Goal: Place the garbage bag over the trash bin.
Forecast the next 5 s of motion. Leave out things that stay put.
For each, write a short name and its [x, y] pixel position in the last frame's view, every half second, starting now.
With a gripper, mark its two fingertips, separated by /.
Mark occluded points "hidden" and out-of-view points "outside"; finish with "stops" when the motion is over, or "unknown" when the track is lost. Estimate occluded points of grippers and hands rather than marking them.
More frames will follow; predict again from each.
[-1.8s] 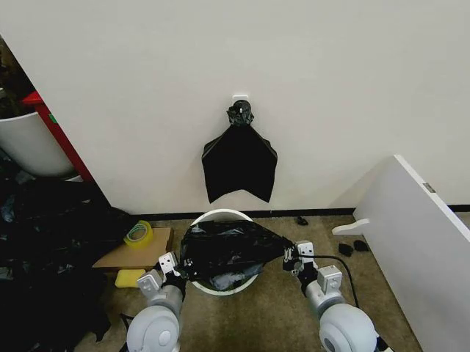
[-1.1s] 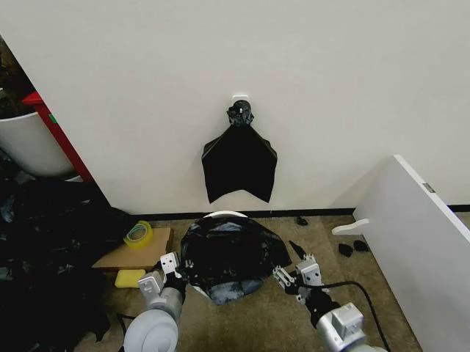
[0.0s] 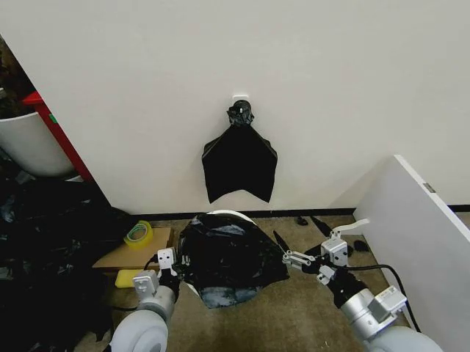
black garbage bag: [231, 260] [230, 261] [229, 263] [226, 264] [225, 264] [231, 261] [237, 261] [238, 259] [234, 258] [224, 256] [225, 248]
white round trash bin: [222, 256] [222, 258] [222, 260] [222, 260] [221, 260] [224, 256] [229, 250] [230, 250] [227, 252] [219, 255] [222, 251]
robot's left gripper: [188, 248]/[188, 248] [185, 246]/[186, 246] [189, 245]/[189, 245] [187, 245]/[187, 245] [186, 244]/[186, 244] [191, 237]/[191, 238] [198, 230]/[199, 230] [204, 231]/[205, 232] [195, 234]/[195, 234] [187, 244]/[187, 244] [188, 242]/[189, 242]
robot's right gripper: [308, 218]/[276, 233] [282, 214]/[251, 230] [250, 232]/[225, 255] [238, 230]/[223, 242] [231, 231]/[231, 232] [256, 212]/[256, 212] [270, 224]/[270, 224] [271, 228]/[271, 228] [294, 216]/[282, 222] [277, 236]/[255, 259] [259, 273]/[236, 301]

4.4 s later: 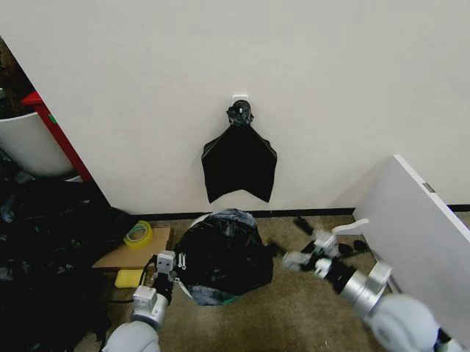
black garbage bag: [223, 257] [225, 249] [227, 241] [228, 239] [228, 240] [228, 241] [226, 236] [224, 237] [226, 240] [229, 245] [230, 248]
white round trash bin: [218, 256] [221, 252] [225, 248] [226, 246] [227, 245] [228, 242] [228, 238] [225, 236] [226, 238] [229, 240] [231, 242]
robot's left gripper: [185, 242]/[185, 242] [188, 245]/[189, 245] [191, 238]/[192, 238] [191, 238]/[191, 237] [191, 235]/[191, 235] [191, 233]/[192, 233] [191, 235]/[192, 235] [189, 236]/[189, 236] [185, 232]/[185, 232] [193, 236]/[194, 236] [195, 237]/[195, 237]
robot's right gripper: [288, 226]/[266, 245] [260, 271]/[238, 302] [261, 267]/[236, 275] [248, 268]/[238, 271] [243, 274]/[243, 274] [254, 298]/[254, 298] [267, 283]/[267, 283] [273, 283]/[268, 284] [284, 278]/[262, 287] [286, 250]/[256, 260] [278, 249]/[265, 253]

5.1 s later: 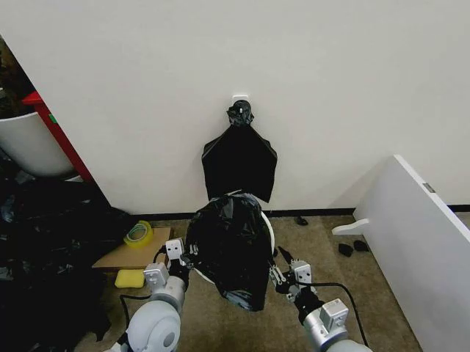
black garbage bag: [230, 249] [230, 249] [235, 247] [239, 248] [231, 243] [230, 239] [234, 243] [237, 245] [237, 247] [239, 247] [242, 248]
white round trash bin: [231, 242] [231, 242] [227, 244] [236, 244] [228, 242] [227, 239] [231, 243] [233, 243] [235, 243] [239, 243] [242, 246]
robot's left gripper: [195, 237]/[195, 237] [195, 237]/[195, 237] [192, 236]/[192, 236] [201, 238]/[202, 238] [193, 240]/[193, 240] [193, 243]/[194, 243] [197, 247]/[197, 247] [200, 248]/[200, 248] [203, 248]/[203, 248] [208, 248]/[208, 248] [210, 252]/[210, 252]
robot's right gripper: [277, 249]/[267, 252] [267, 253]/[267, 253] [287, 248]/[287, 248] [284, 245]/[284, 245] [290, 251]/[279, 254] [272, 276]/[248, 299] [261, 275]/[247, 293] [251, 291]/[248, 295] [243, 302]/[243, 303] [234, 304]/[234, 304] [248, 299]/[248, 299]

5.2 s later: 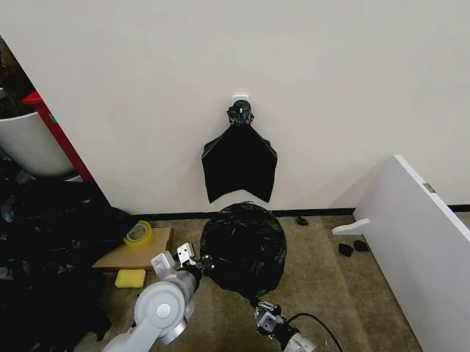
black garbage bag: [243, 249] [233, 240] [226, 233] [229, 241] [238, 254] [244, 260] [246, 262] [247, 262] [248, 263] [239, 251] [245, 245]
white round trash bin: [243, 248] [233, 237] [226, 233] [230, 240] [239, 249] [245, 254] [247, 255] [248, 255] [249, 256] [240, 247] [246, 245]
robot's left gripper: [211, 254]/[211, 254] [203, 243]/[203, 242] [194, 237]/[194, 237] [198, 229]/[198, 229] [208, 229]/[208, 229] [214, 231]/[215, 231] [216, 231]/[216, 231] [220, 233]/[220, 233] [223, 233]/[223, 233] [207, 228]/[207, 228] [212, 229]/[212, 229]
robot's right gripper: [250, 296]/[250, 297] [255, 300]/[248, 311] [263, 297]/[245, 323] [290, 232]/[268, 249] [299, 219]/[286, 224] [290, 227]/[280, 230] [283, 229]/[281, 230] [285, 226]/[285, 226] [293, 224]/[293, 224] [305, 222]/[298, 223] [278, 239]/[273, 240]

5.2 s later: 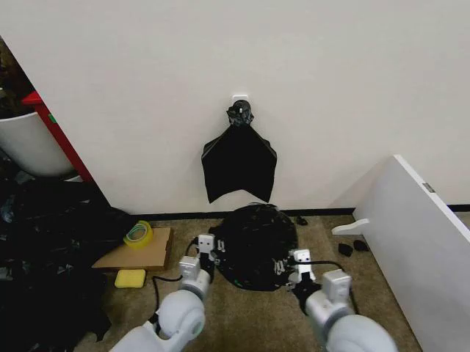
black garbage bag: [254, 247] [272, 260] [275, 263] [276, 266] [278, 270] [276, 269] [241, 254] [242, 254] [240, 253] stops
white round trash bin: [254, 247] [271, 258] [275, 261] [275, 263] [277, 268] [275, 268] [240, 254] [239, 254] stops
robot's left gripper: [224, 232]/[224, 232] [235, 241]/[235, 241] [239, 242]/[239, 242] [240, 244]/[240, 244] [242, 245]/[242, 245] [239, 246]/[239, 246] [208, 248]/[208, 248] [207, 256]/[207, 256] [201, 254]/[214, 248] [174, 223]/[205, 224] [145, 244]/[183, 247]
robot's right gripper: [270, 254]/[270, 254] [257, 247]/[257, 247] [264, 247]/[263, 247] [255, 245]/[255, 245] [257, 248]/[257, 248] [258, 251]/[256, 251] [279, 233]/[259, 236] [294, 230]/[261, 233] [295, 234]/[262, 236] [331, 229]/[297, 229] [342, 239]/[303, 240]

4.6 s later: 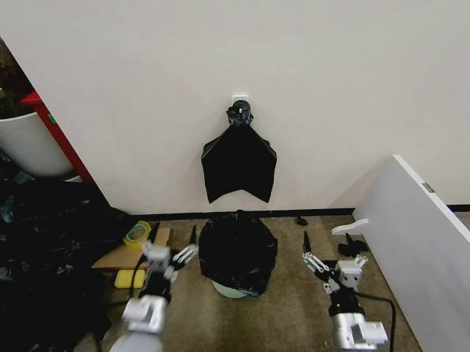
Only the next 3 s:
robot's left gripper: [163, 223]/[196, 226] [146, 245]/[184, 247] stops

